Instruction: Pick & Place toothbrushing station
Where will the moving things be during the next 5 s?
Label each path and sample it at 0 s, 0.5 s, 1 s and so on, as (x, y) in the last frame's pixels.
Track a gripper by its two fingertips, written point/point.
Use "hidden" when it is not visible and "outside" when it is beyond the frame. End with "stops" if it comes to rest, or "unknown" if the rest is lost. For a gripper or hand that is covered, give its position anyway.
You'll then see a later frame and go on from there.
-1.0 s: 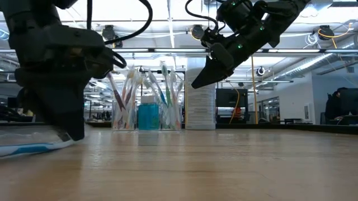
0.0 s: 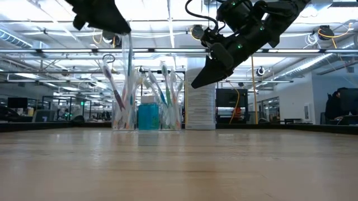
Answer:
blue and white wrapped toothbrush: (128, 70) (128, 79) (129, 88) (129, 95) stops
robot's left gripper: (129, 35)/(132, 33) (125, 41)/(129, 41) (133, 77)/(136, 78) (132, 87)/(137, 88) (128, 69)/(137, 69) (111, 37)/(117, 35) (108, 19)/(99, 12) (94, 15)/(81, 9) (90, 40)/(77, 36) (91, 50)/(81, 44) (91, 50)/(81, 44)
robot's right gripper: (196, 83)/(197, 84) (196, 83)/(197, 84) (196, 83)/(197, 84) (196, 83)/(197, 84) (196, 83)/(197, 84) (211, 55)/(211, 57) (258, 38)/(255, 41) (301, 10)/(291, 15) (300, 25)/(291, 29) (287, 43)/(281, 46) (280, 54)/(276, 57)

